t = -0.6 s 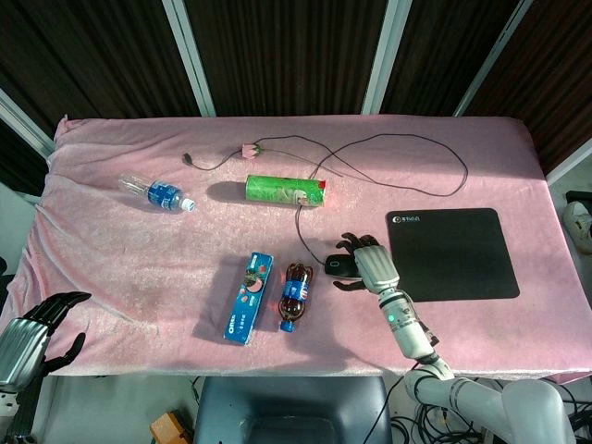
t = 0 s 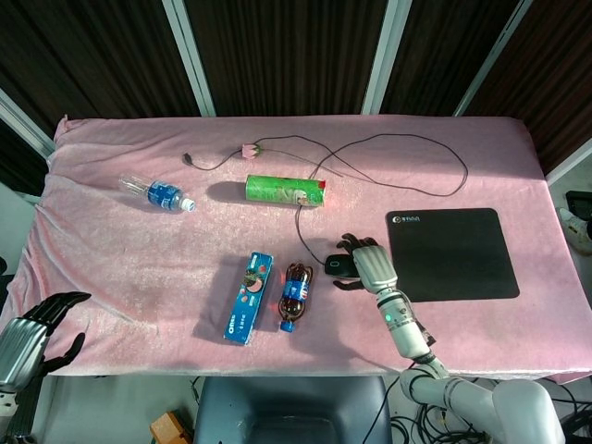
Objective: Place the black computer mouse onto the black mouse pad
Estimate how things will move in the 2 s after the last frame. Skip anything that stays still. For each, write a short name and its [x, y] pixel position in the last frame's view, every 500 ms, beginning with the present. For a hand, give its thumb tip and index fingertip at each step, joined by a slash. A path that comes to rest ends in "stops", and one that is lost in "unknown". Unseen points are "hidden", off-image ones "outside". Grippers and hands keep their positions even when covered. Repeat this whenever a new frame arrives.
black computer mouse: [345, 265] [350, 260] [408, 252] [450, 251] [452, 247]
right robot hand: [334, 282]/[337, 246] [339, 272]/[349, 246] [395, 260]/[410, 237] [438, 262]/[454, 238] [438, 267]/[455, 217]

